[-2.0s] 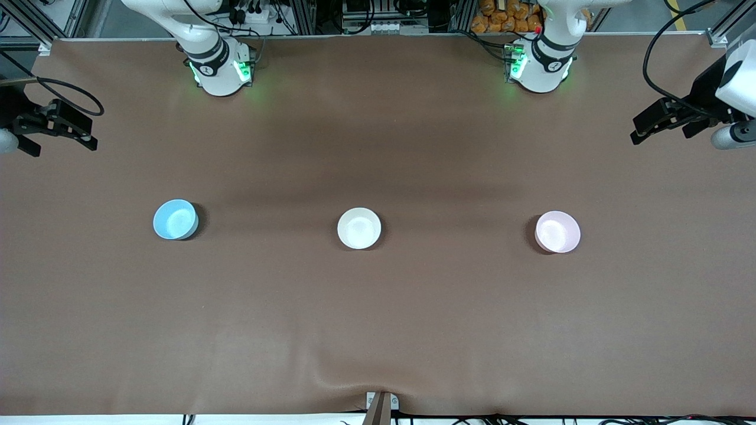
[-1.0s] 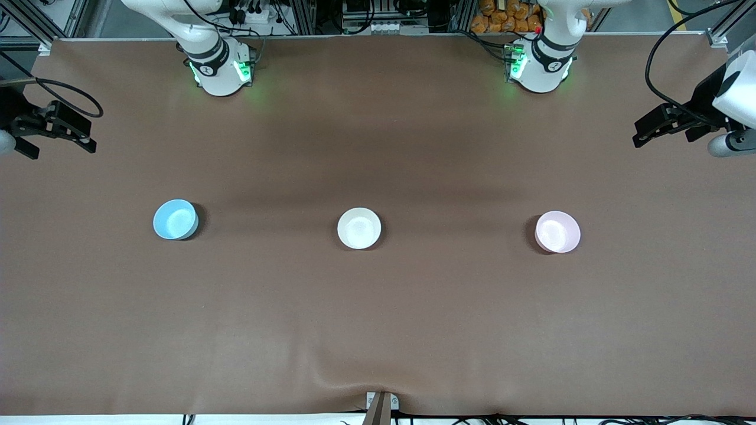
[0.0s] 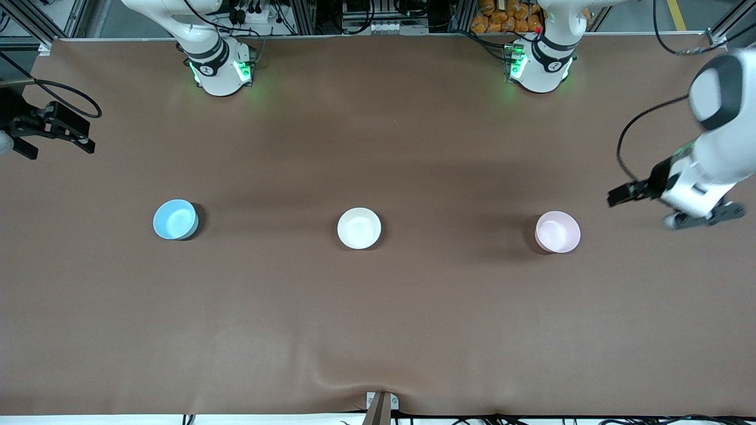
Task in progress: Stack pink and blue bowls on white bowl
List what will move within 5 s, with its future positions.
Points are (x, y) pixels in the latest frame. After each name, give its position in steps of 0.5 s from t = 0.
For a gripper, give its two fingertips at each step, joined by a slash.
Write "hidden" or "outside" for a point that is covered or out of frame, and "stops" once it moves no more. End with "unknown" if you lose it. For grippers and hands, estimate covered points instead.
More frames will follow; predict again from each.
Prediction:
pink bowl: (558, 231) (558, 231) (558, 231) (558, 231) (559, 232) (562, 236) (564, 238) (540, 226) (485, 222) (428, 218) (388, 214)
robot's left gripper: (612, 202)/(649, 195) (581, 228)/(613, 221) (572, 232)/(602, 226) (569, 232)/(592, 227) (571, 230)/(584, 228) (576, 230)/(577, 230) (585, 236)/(585, 236) (564, 226)/(565, 226) (510, 221)/(511, 221) (442, 212)/(444, 212) (404, 207)/(405, 207)

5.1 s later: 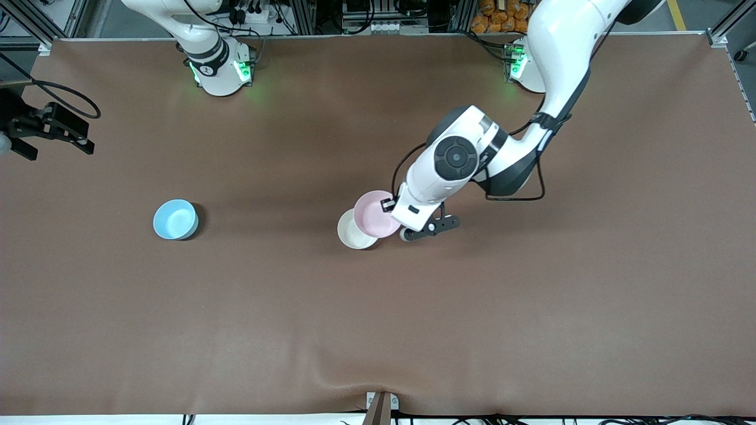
pink bowl: (378, 214) (365, 218) (358, 222) stops
robot's left gripper: (398, 207)/(399, 207) (380, 208)/(380, 208) (377, 213)/(378, 213) (377, 216)/(378, 216) (373, 218)/(380, 215) (393, 229)/(424, 218) (502, 226)/(542, 212) (573, 196)/(618, 188) (616, 174)/(662, 170) (619, 167)/(665, 163) (619, 167)/(664, 164)
robot's right gripper: (39, 155)/(91, 150) (39, 155)/(91, 150) (39, 155)/(91, 150) (39, 155)/(91, 150) (37, 156)/(89, 151) (44, 179)/(93, 176) (71, 207)/(111, 207) (97, 221)/(131, 218) (133, 225)/(150, 222) (142, 224)/(155, 222) (151, 224)/(160, 223)

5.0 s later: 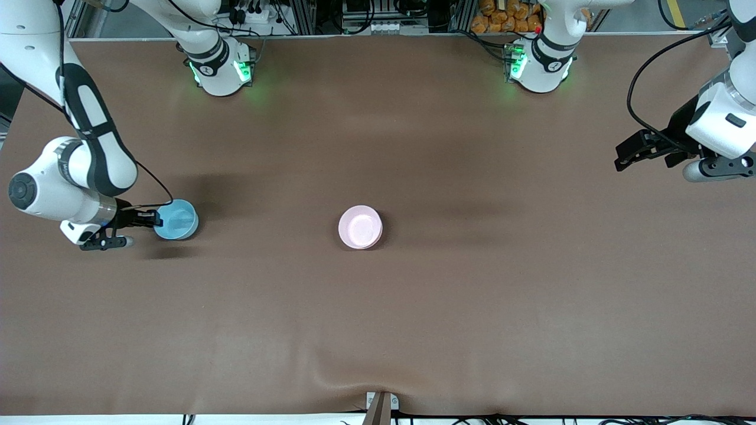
blue bowl: (176, 220) (178, 221) (211, 230) (291, 231) (347, 219) (353, 222) (358, 225) stops
robot's right gripper: (150, 224)/(160, 222) (159, 222)/(160, 222) (185, 233)/(186, 233) (273, 223)/(273, 223) (334, 208)/(335, 209) (341, 214)/(341, 214) (341, 218)/(344, 219) (311, 233)/(335, 245) (241, 263)/(271, 281) (168, 271)/(203, 286) (94, 197)/(144, 202)

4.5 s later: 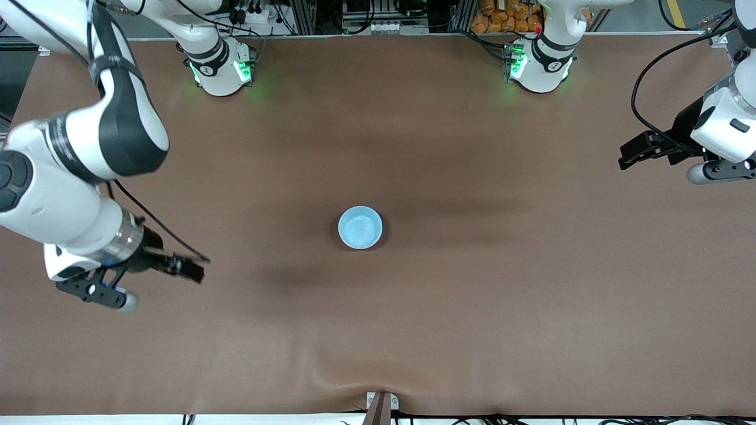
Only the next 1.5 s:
robot's left gripper: (623, 166)/(667, 161) (625, 158)/(671, 153) (625, 155)/(670, 150) (627, 149)/(674, 145)
robot's right gripper: (164, 268)/(200, 281) (90, 192)/(140, 197) (68, 147)/(121, 152) (61, 152)/(111, 157)

